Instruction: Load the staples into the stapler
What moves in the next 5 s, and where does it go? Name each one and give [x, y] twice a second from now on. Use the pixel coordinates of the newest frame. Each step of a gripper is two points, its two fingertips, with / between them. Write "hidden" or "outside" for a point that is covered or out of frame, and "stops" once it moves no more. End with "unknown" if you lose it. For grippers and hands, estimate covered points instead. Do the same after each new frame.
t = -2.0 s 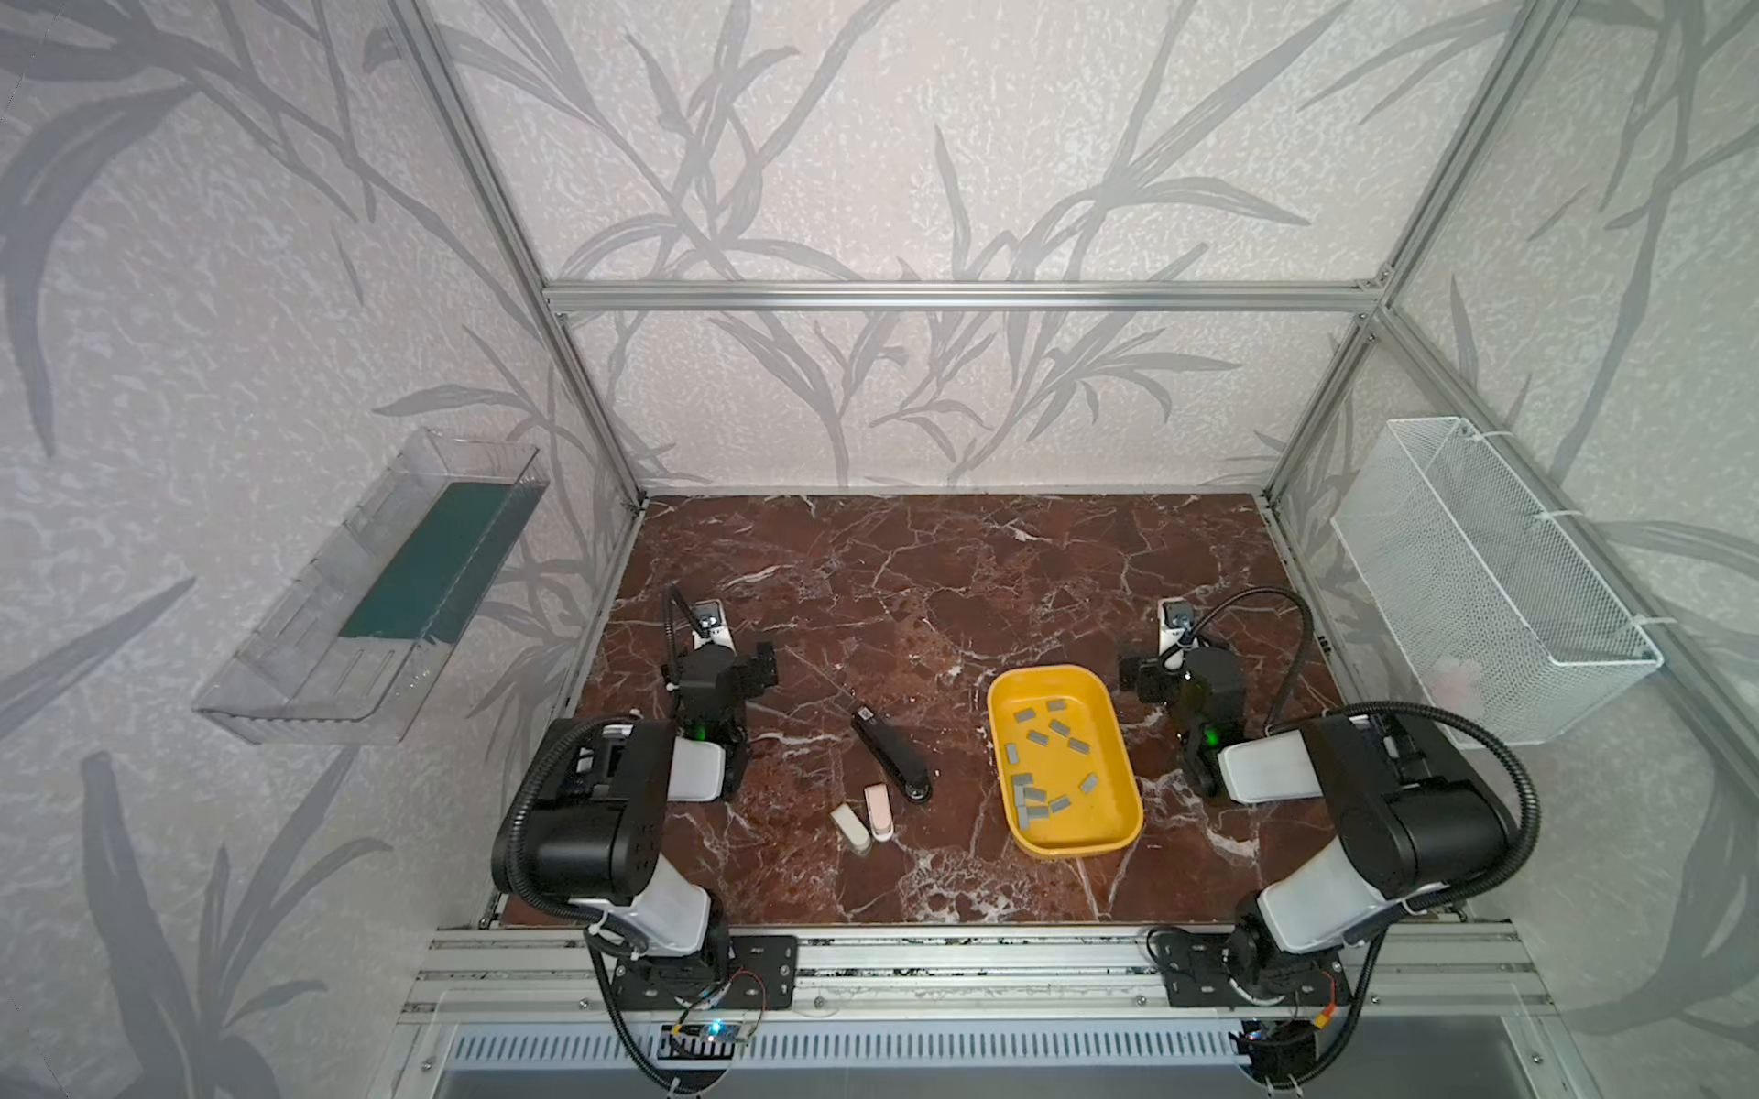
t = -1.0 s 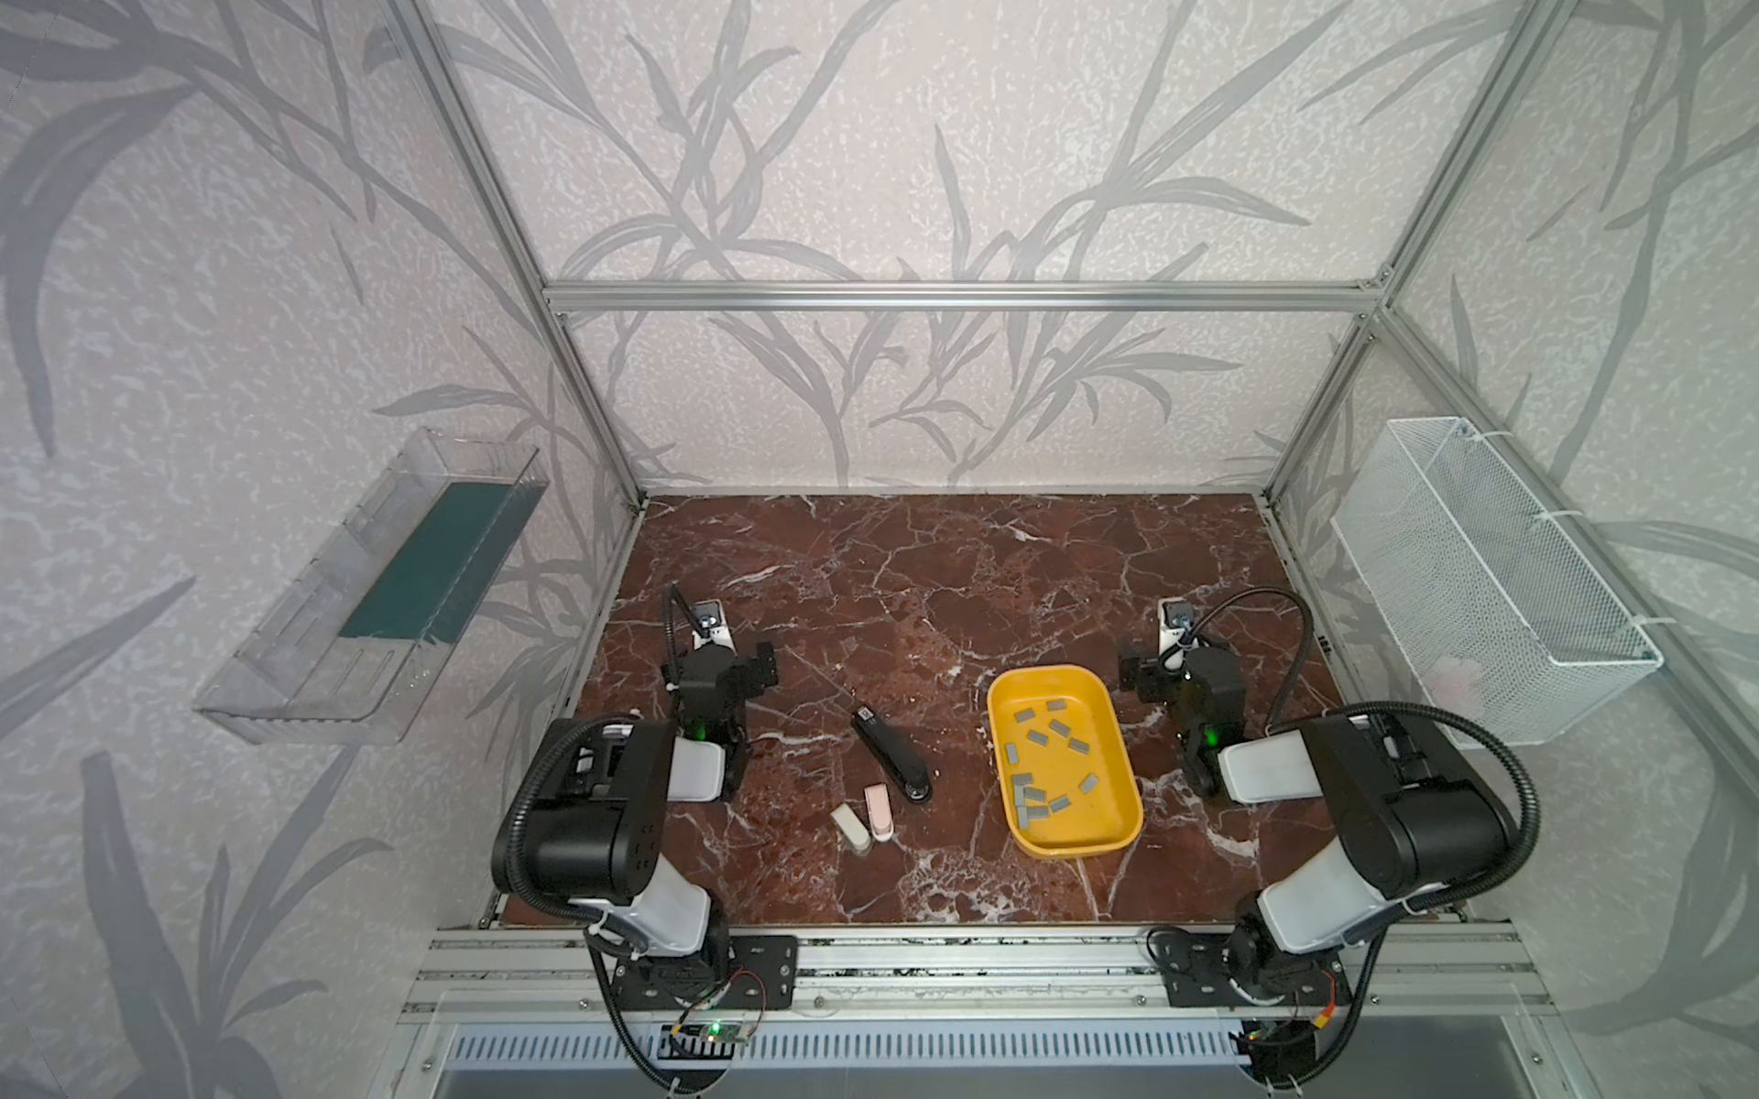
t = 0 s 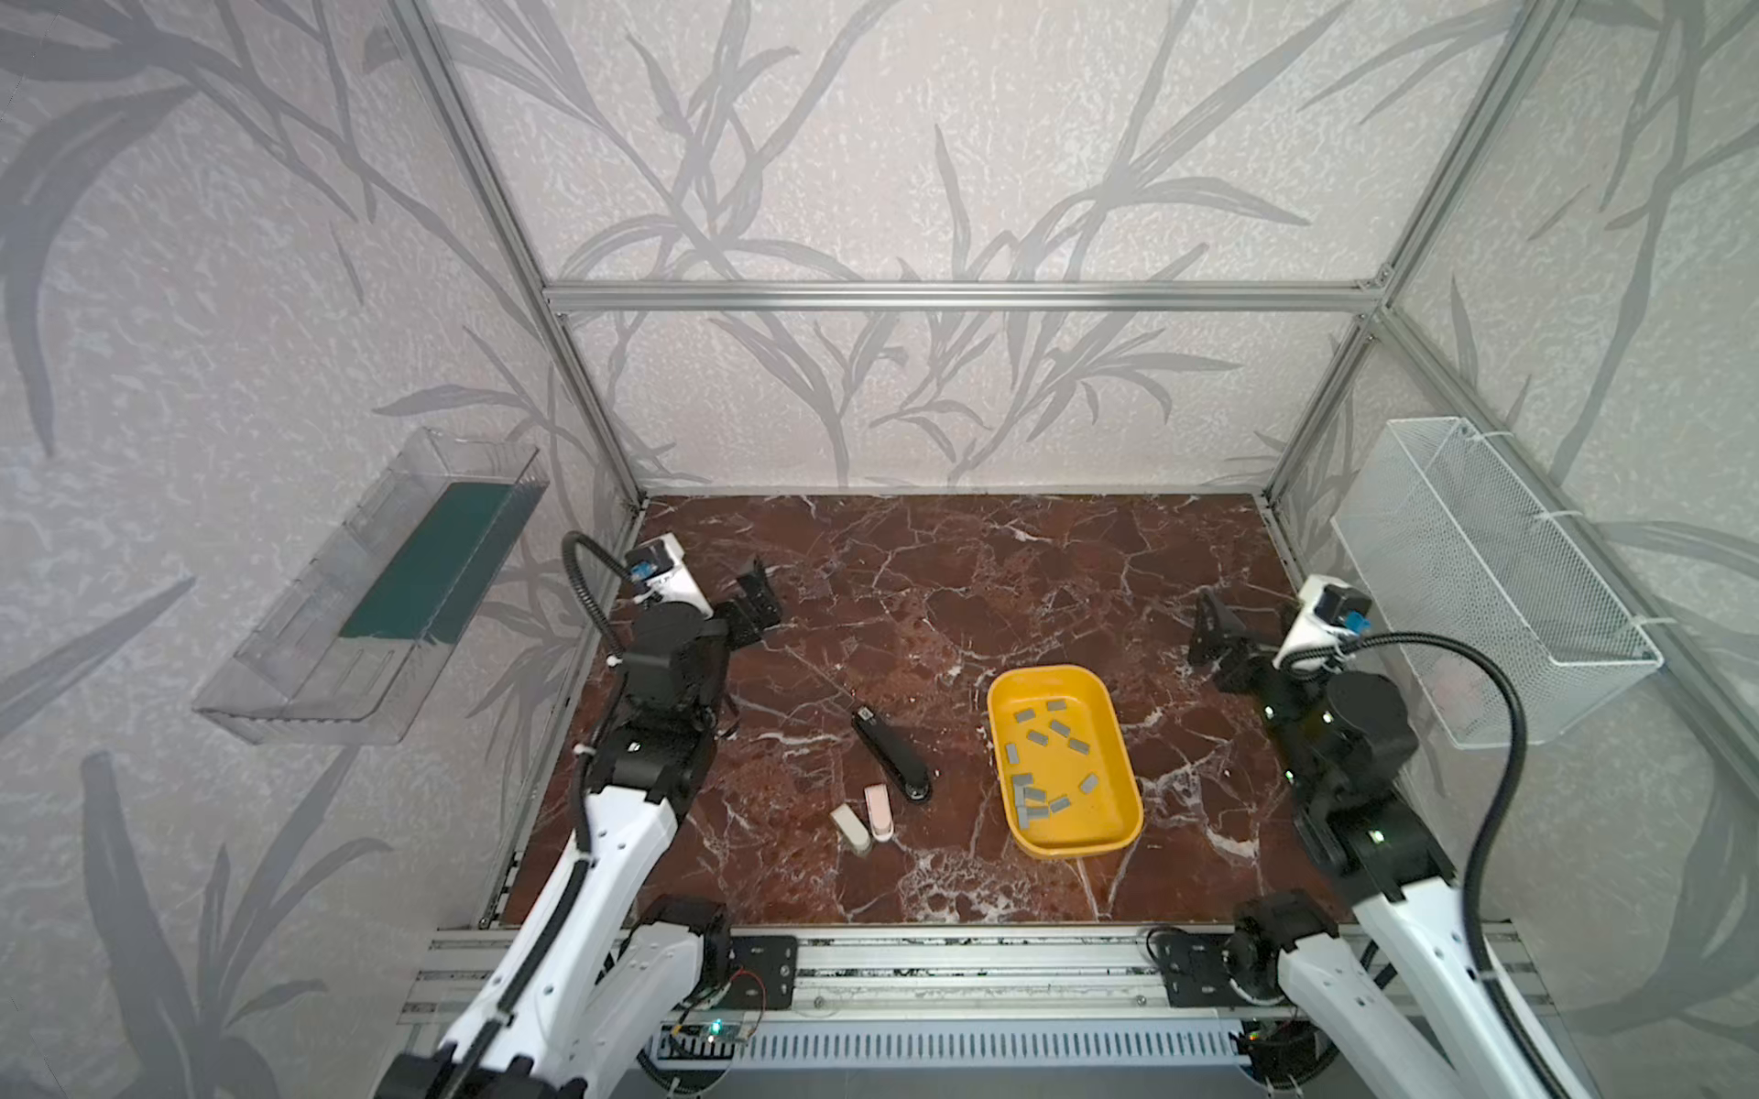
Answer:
large black stapler: [893, 753] [893, 753] [893, 753] [893, 753] [893, 753] [893, 753] [893, 753] [893, 753] [893, 753] [895, 720] [899, 695]
robot's left gripper: [683, 584]/[751, 558] [643, 540]/[716, 518] [718, 520]/[788, 519] [852, 609]/[885, 652] [922, 692]/[911, 749] [934, 748]/[908, 799] [929, 757]/[906, 799] [928, 762]/[910, 793] [922, 771]/[913, 787] [935, 685]/[932, 702] [941, 648]/[943, 667]
robot's right gripper: [1199, 593]/[1272, 604] [1167, 650]/[1202, 653] [1070, 609]/[1119, 616] [1086, 618]/[1143, 622] [1097, 627]/[1157, 632] [1096, 630]/[1158, 636] [1083, 636]/[1144, 642] [1082, 635]/[1142, 642] [1076, 639]/[1135, 646] [1067, 633]/[1117, 637] [1031, 654]/[1077, 650]

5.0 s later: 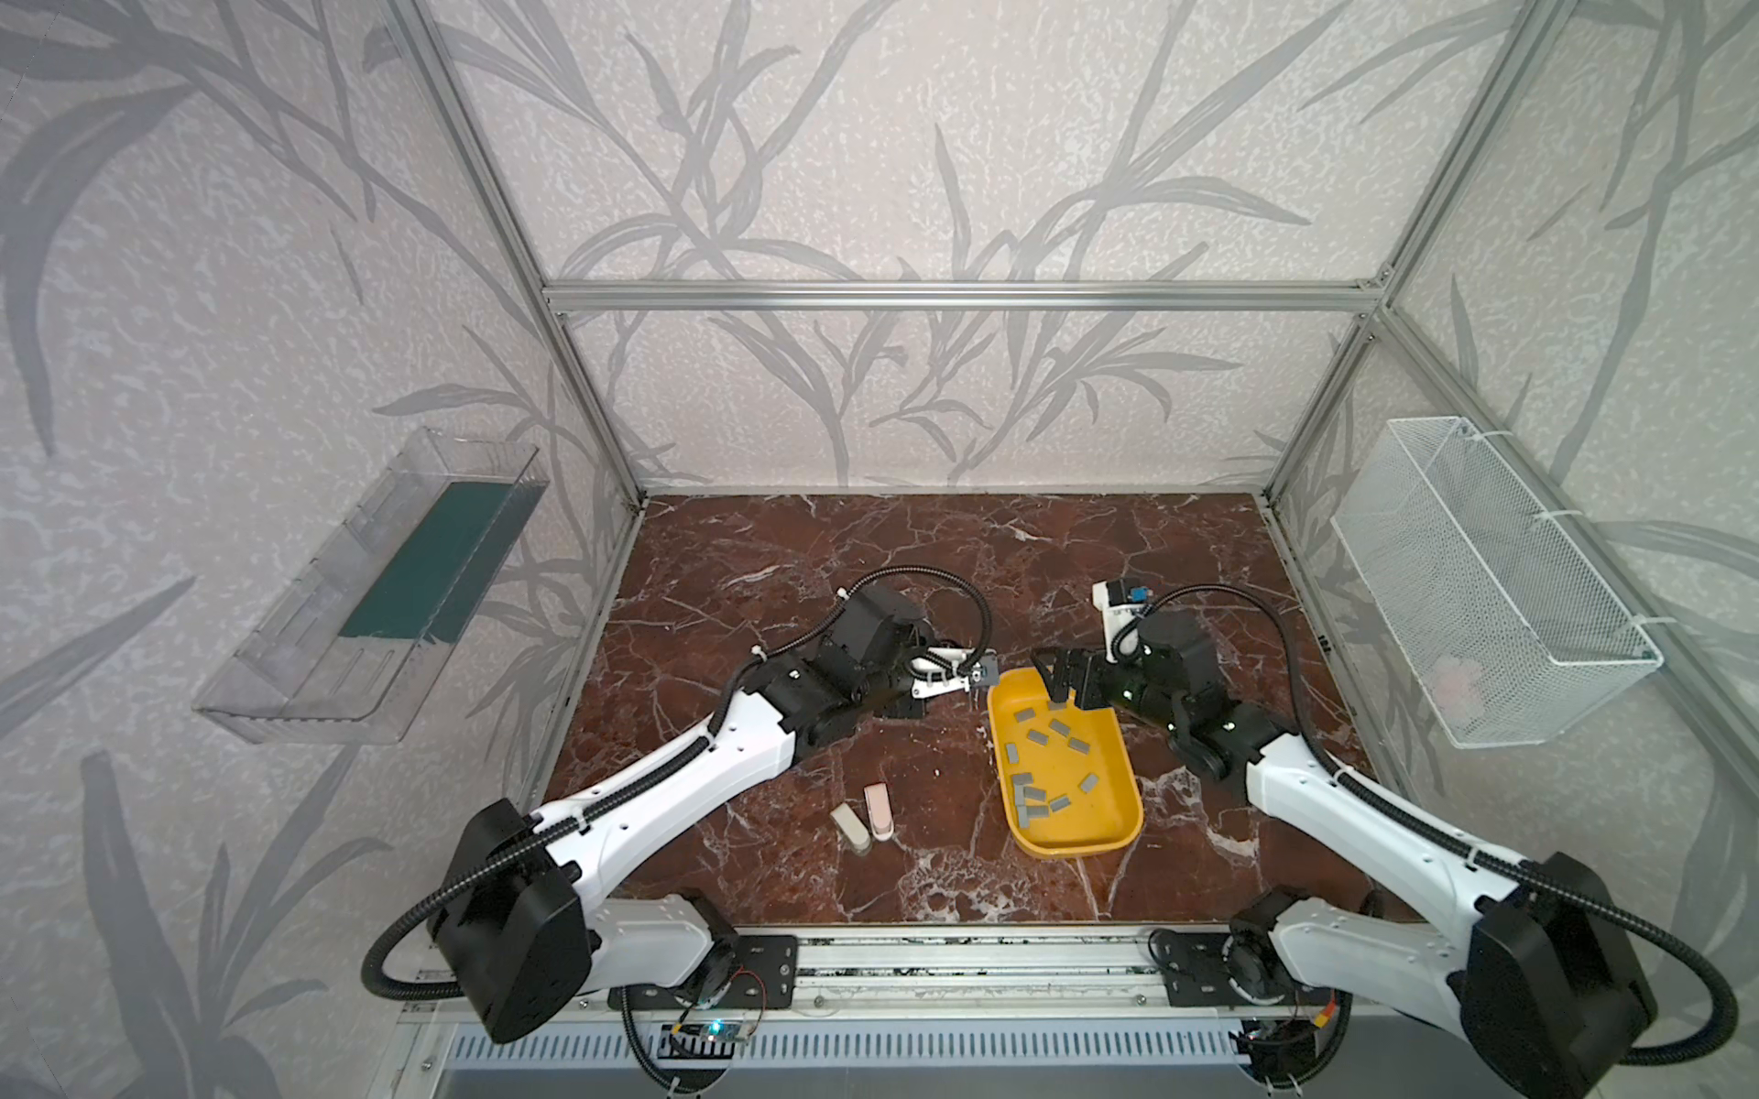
robot's left gripper: [941, 648]/[943, 667] [945, 651]/[948, 669] [974, 652]/[976, 672] [971, 669]/[971, 689] [963, 668]/[964, 687] [954, 659]/[956, 679] [947, 653]/[949, 673] [947, 657]/[949, 677] [945, 658]/[947, 677] [953, 680]/[953, 700] [947, 693]/[947, 712]
robot's right gripper: [1031, 654]/[1077, 650] [985, 665]/[1013, 652] [977, 674]/[996, 665] [971, 676]/[980, 672] [964, 674]/[967, 673] [961, 668]/[963, 667] [977, 658]/[980, 657] [992, 661]/[1004, 658] [1022, 644]/[1044, 633] [989, 678]/[998, 661] [949, 706]/[953, 693]

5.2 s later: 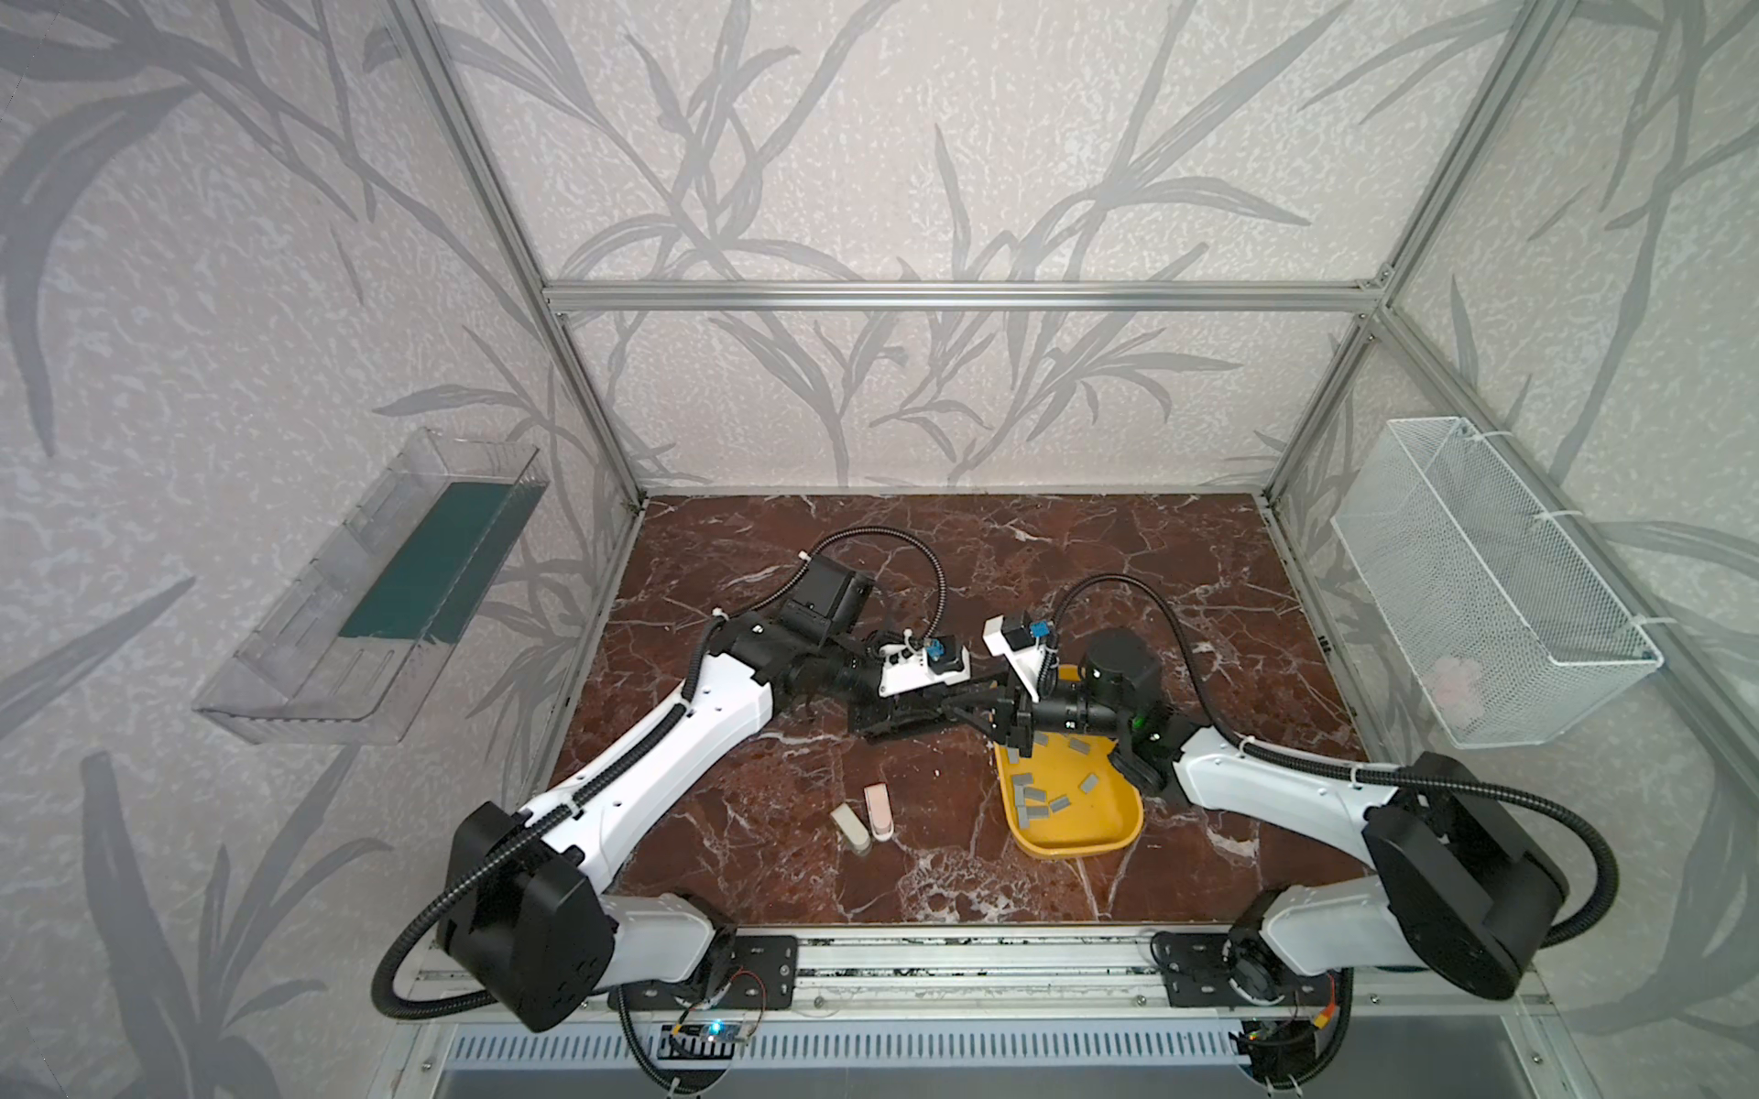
large black stapler: [918, 712] [916, 713] [914, 717] [910, 721] [909, 717] [915, 702] [920, 687] [924, 677] [926, 674] [911, 686] [905, 701]
robot's left gripper: [938, 692]/[938, 711] [932, 687]/[932, 708] [921, 684]/[921, 704] [911, 682]/[911, 703] [904, 677]/[904, 698] [893, 651]/[895, 671] [875, 614]/[878, 634] [865, 590]/[871, 610] [814, 537]/[845, 577] [816, 536]/[850, 579] [852, 579]/[875, 626]
robot's right gripper: [942, 707]/[945, 694] [936, 718]/[939, 703] [921, 730]/[925, 710] [920, 741]/[924, 718] [917, 737]/[919, 726] [931, 727]/[934, 716] [953, 712]/[956, 702] [974, 705]/[977, 695] [981, 707]/[985, 698] [964, 729]/[969, 720] [952, 728]/[959, 720]

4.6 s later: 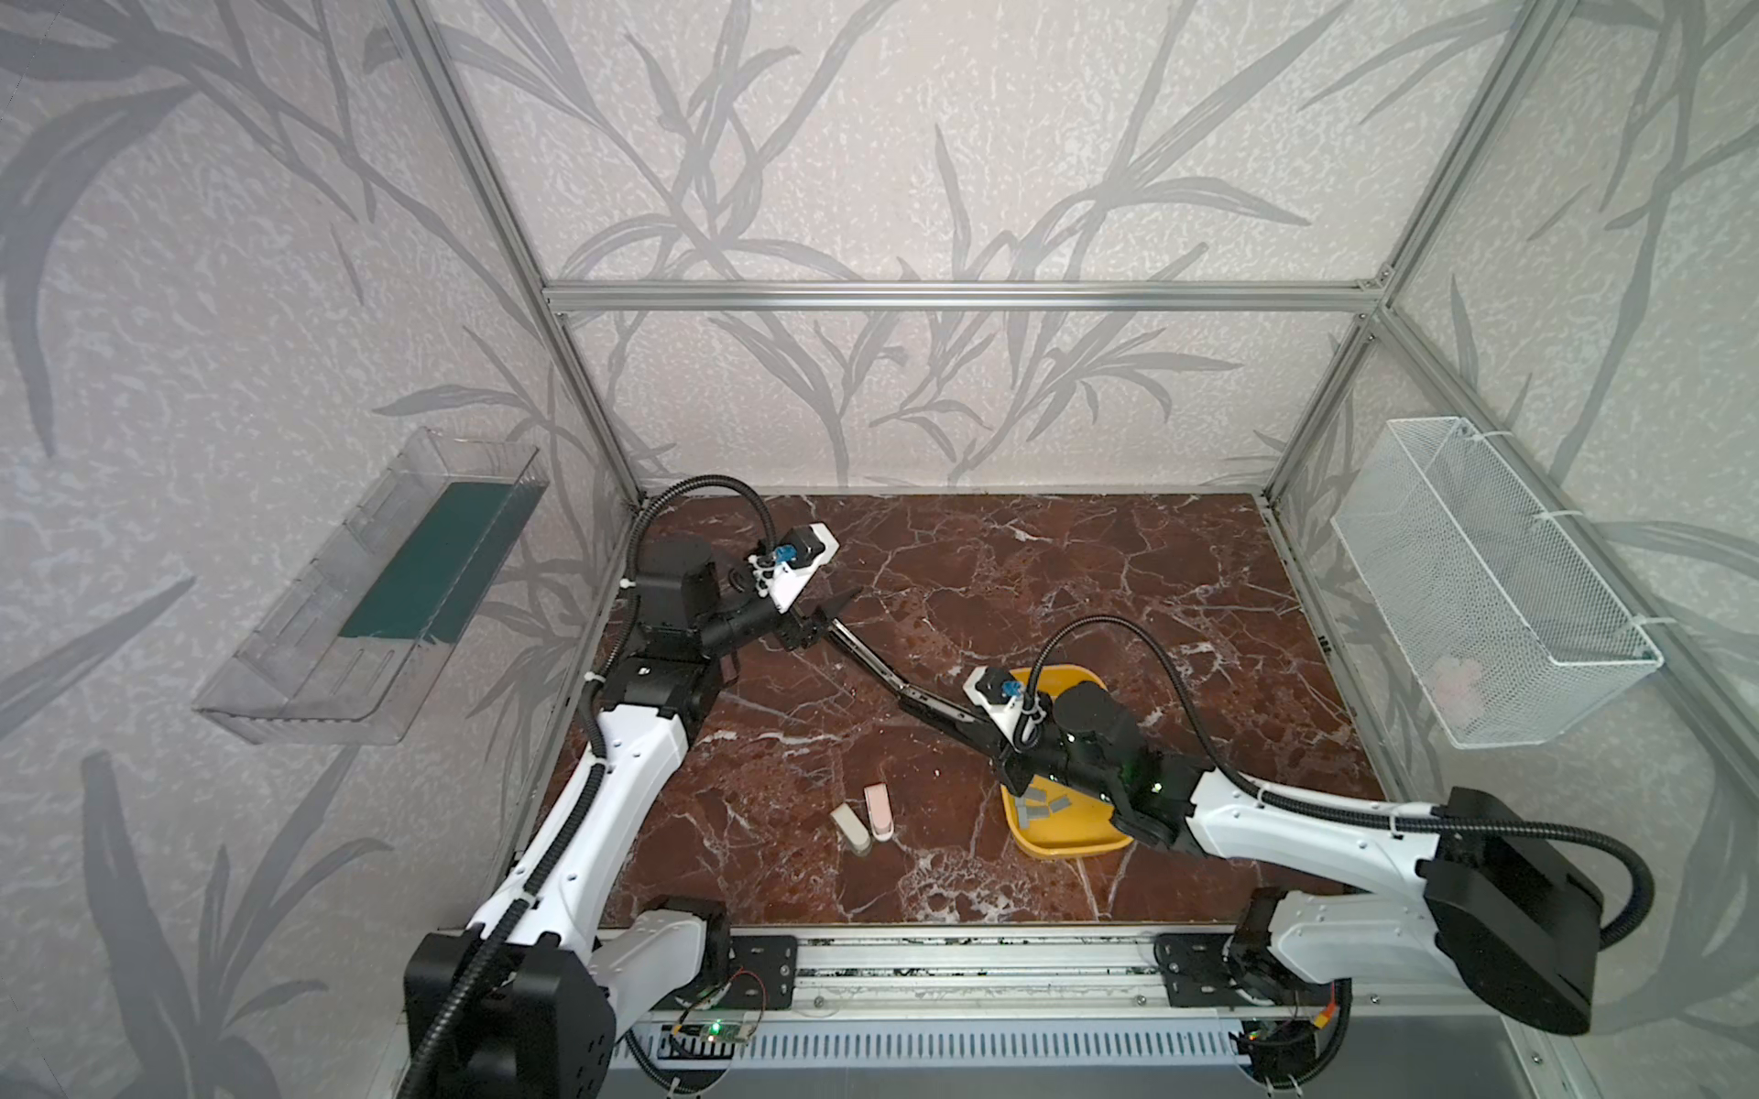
robot's left gripper: [825, 543]/[857, 588] [848, 583]/[870, 629] [843, 575]/[867, 621] [843, 573]/[868, 620] [843, 571]/[868, 618] [843, 571]/[868, 618] [847, 575]/[870, 622] [847, 577]/[870, 624] [853, 585]/[874, 632] [863, 588]/[885, 630] [890, 725]/[883, 764]
robot's right gripper: [959, 720]/[965, 712] [944, 734]/[952, 725] [922, 704]/[932, 699] [918, 720]/[927, 716] [915, 731]/[924, 726] [915, 739]/[944, 724] [911, 728]/[943, 712] [899, 736]/[941, 711] [924, 729]/[962, 710] [923, 710]/[961, 689] [1039, 662]/[1103, 654]

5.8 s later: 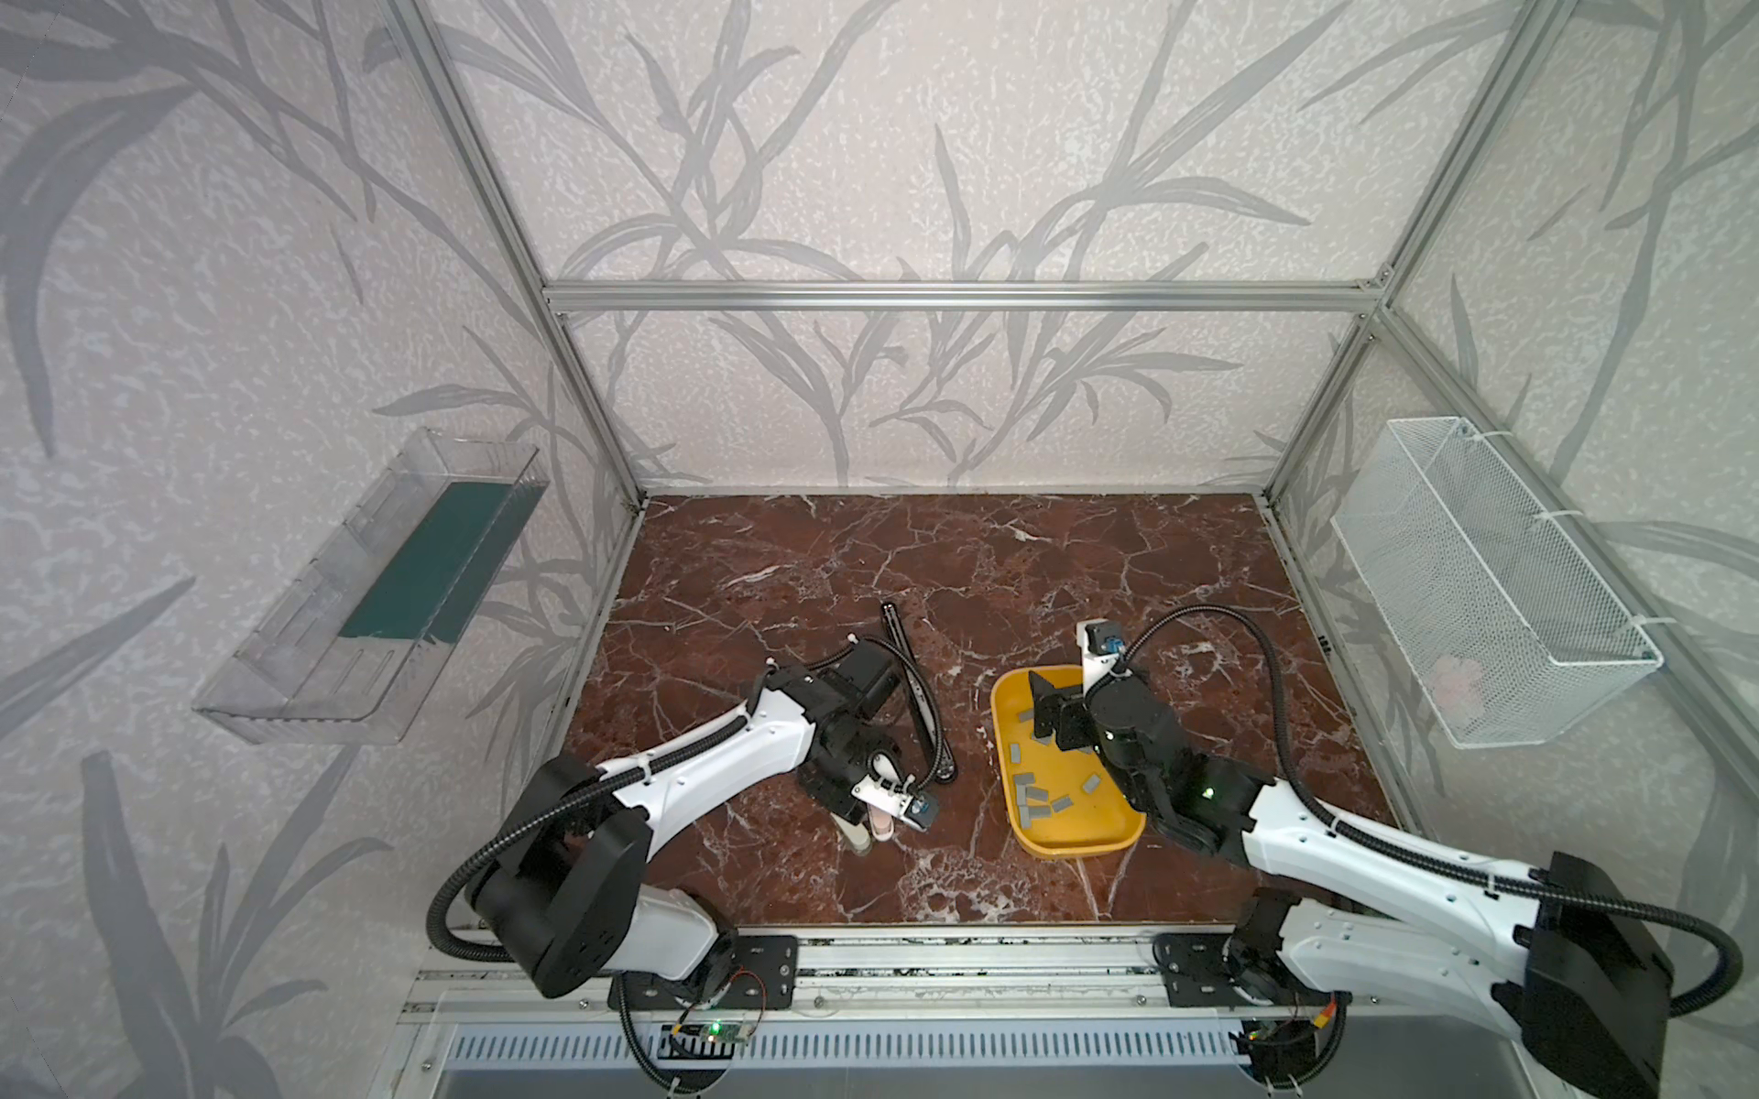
robot's left gripper: [892, 781]/[869, 816] [899, 792]/[874, 824] [898, 809]/[878, 832] [896, 816]/[882, 831] [908, 790]/[900, 802] [917, 689]/[916, 704] [926, 683]/[927, 697] [938, 699]/[938, 714] stops
robot's right gripper: [1033, 672]/[1097, 660] [1043, 663]/[1106, 657] [1054, 656]/[1115, 657] [1055, 656]/[1115, 659] [1054, 658]/[1112, 660] [1018, 674]/[1061, 667] [962, 696]/[991, 683] [945, 708]/[967, 696] [937, 706]/[948, 700] stops

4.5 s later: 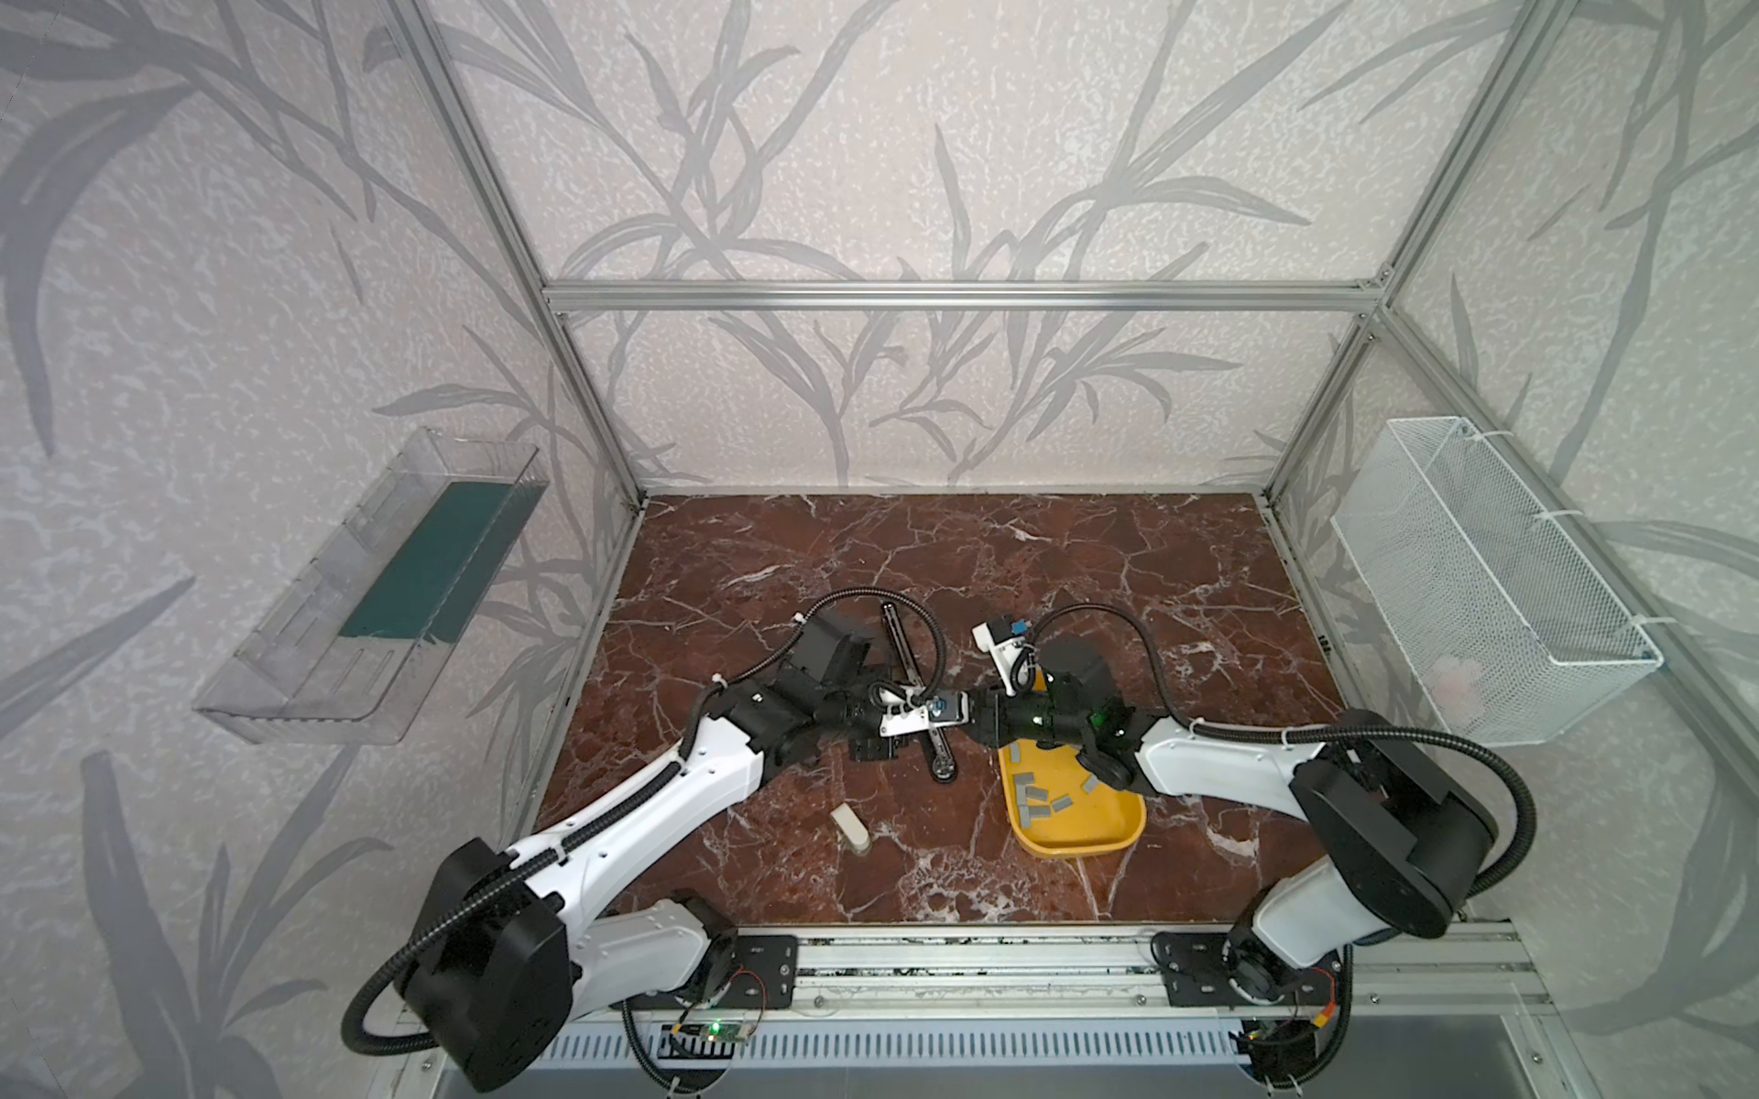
small pink stapler: hidden hidden hidden hidden [915, 734] [929, 747] [940, 755] [945, 751] [944, 731] [948, 701] hidden
robot's left gripper: [934, 707]/[934, 722] [939, 704]/[939, 719] [948, 694]/[948, 710] [930, 674]/[932, 689] [944, 710]/[943, 726] [955, 731]/[952, 747] [960, 741]/[956, 758] [960, 745]/[956, 761] [954, 728]/[952, 745] [900, 628]/[914, 668] [815, 572]/[848, 603]
robot's right gripper: [936, 709]/[944, 706] [936, 705]/[948, 697] [926, 730]/[938, 722] [948, 720]/[982, 694] [961, 760]/[985, 704] [938, 779]/[955, 717] [932, 771]/[943, 732] [930, 768]/[936, 742] [927, 758]/[933, 739] [940, 722]/[952, 708] [902, 733]/[918, 722]

